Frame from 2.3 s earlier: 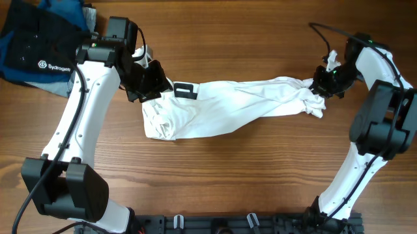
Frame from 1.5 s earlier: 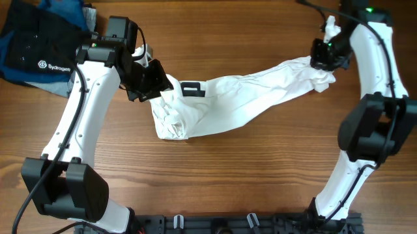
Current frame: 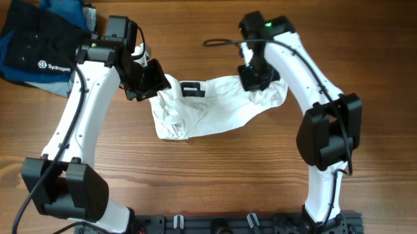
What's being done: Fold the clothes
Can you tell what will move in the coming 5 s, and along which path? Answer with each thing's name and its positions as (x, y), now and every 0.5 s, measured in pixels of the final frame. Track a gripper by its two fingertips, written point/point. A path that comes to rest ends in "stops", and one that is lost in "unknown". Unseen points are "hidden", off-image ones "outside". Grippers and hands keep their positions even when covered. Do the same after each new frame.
white shirt with black print: (214, 106) (210, 107) (209, 107) (208, 107) (208, 107) (214, 106) (227, 104) (233, 103) stops
robot's left gripper: (157, 93)/(169, 88) (156, 93)/(169, 87) (154, 93)/(168, 87) (153, 94)/(169, 86) (153, 94)/(169, 87) (153, 97)/(168, 89) (153, 97)/(169, 89) (153, 92)/(174, 82) (170, 109)/(187, 98) (181, 119)/(194, 110) (194, 112)/(202, 107)
robot's right gripper: (252, 90)/(253, 90) (216, 107)/(235, 100) (218, 97)/(246, 90) (247, 88)/(276, 87) (249, 107)/(259, 107) (265, 104)/(266, 105) (283, 102)/(297, 108) (278, 89)/(306, 98) (279, 84)/(309, 92) stops

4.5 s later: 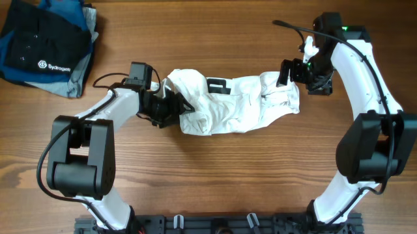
white shirt with black print: (233, 103) (232, 102) (230, 101) (223, 98) (216, 100) (219, 101) (220, 99) (220, 97) (220, 94) (218, 93) (214, 94)
robot's left gripper: (181, 119)/(194, 110) (194, 112)/(202, 107) (197, 109)/(197, 109) (179, 100)/(179, 100) (169, 97)/(169, 97) (185, 107)/(185, 107) (191, 83)/(191, 83) (192, 83)/(193, 83) (199, 76)/(199, 76) (198, 73)/(198, 73) (175, 86)/(175, 86)
robot's right gripper: (278, 85)/(307, 92) (277, 86)/(306, 93) (277, 87)/(306, 94) (277, 86)/(306, 94) (275, 85)/(304, 92) (270, 86)/(299, 92) (264, 88)/(293, 92) (262, 88)/(291, 92) (265, 88)/(295, 93) (310, 84)/(339, 101) (315, 85)/(343, 102)

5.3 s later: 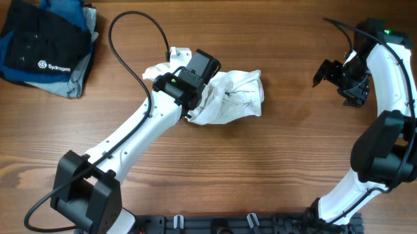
white shirt with black print: (210, 94) (201, 96) (193, 98) (204, 91) (207, 92) (211, 94) stops
robot's left gripper: (172, 82)/(172, 82) (154, 92)/(154, 92) (164, 88)/(164, 88) (195, 72)/(195, 72) (206, 80)/(208, 80) (231, 96)/(252, 102) (251, 87)/(263, 91) (218, 80)/(218, 80) (178, 104)/(178, 104) (194, 118)/(194, 118) (206, 106)/(206, 106)

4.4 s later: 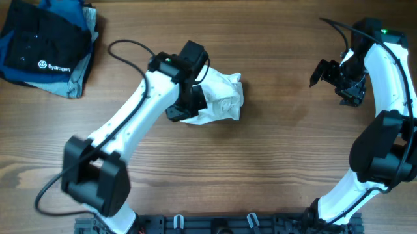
white shirt with black print: (209, 96) (210, 95) (210, 95) (211, 95) (211, 92) (211, 91) (213, 93) (226, 104) (239, 115) (207, 101) (185, 94)
robot's left gripper: (191, 115)/(191, 115) (205, 107)/(205, 107) (211, 96)/(211, 96) (222, 84)/(222, 84) (245, 78)/(245, 78) (244, 72)/(244, 72) (213, 71)/(213, 71) (216, 86)/(216, 86) (242, 110)/(242, 110) (206, 98)/(206, 98) (178, 97)/(194, 88)

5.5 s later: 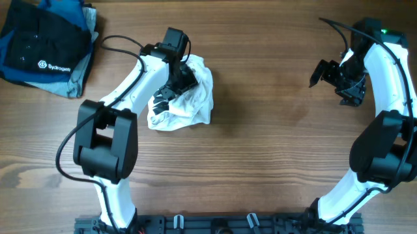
white shirt with black print: (182, 95) (184, 96) (183, 97) (182, 98) (178, 99) (173, 99) (171, 97) (171, 97) (171, 96) (176, 79) (163, 43)
robot's left gripper: (175, 95)/(191, 86) (194, 92)/(213, 87) (190, 84)/(212, 81) (198, 97)/(220, 99) (194, 100)/(217, 104) (177, 97)/(201, 100) (182, 100)/(190, 101) (185, 100)/(187, 101) (185, 99)/(187, 99) (182, 87)/(184, 87) (159, 57)/(162, 57)

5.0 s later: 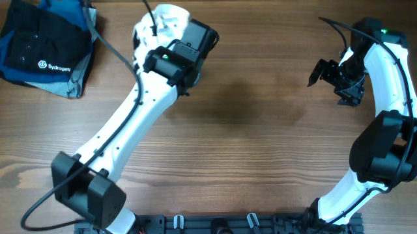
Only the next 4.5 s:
white shirt with black print: (163, 43) (96, 33) (27, 29) (27, 33) (27, 37) (27, 40) (47, 31) (62, 23) (56, 25) (37, 28)
robot's left gripper: (159, 57)/(162, 57) (99, 50)/(103, 48) (43, 44)/(46, 41) (29, 32)/(31, 29) (14, 50)/(15, 47) (27, 30)/(28, 27) (64, 38)/(65, 35) (77, 20)/(79, 17) (68, 25)/(70, 22) (40, 38)/(41, 35)
robot's right gripper: (309, 85)/(337, 102) (304, 86)/(332, 103) (276, 90)/(306, 100) (262, 97)/(293, 104) (262, 98)/(293, 105) (263, 99)/(294, 106) (263, 102)/(295, 109) stops

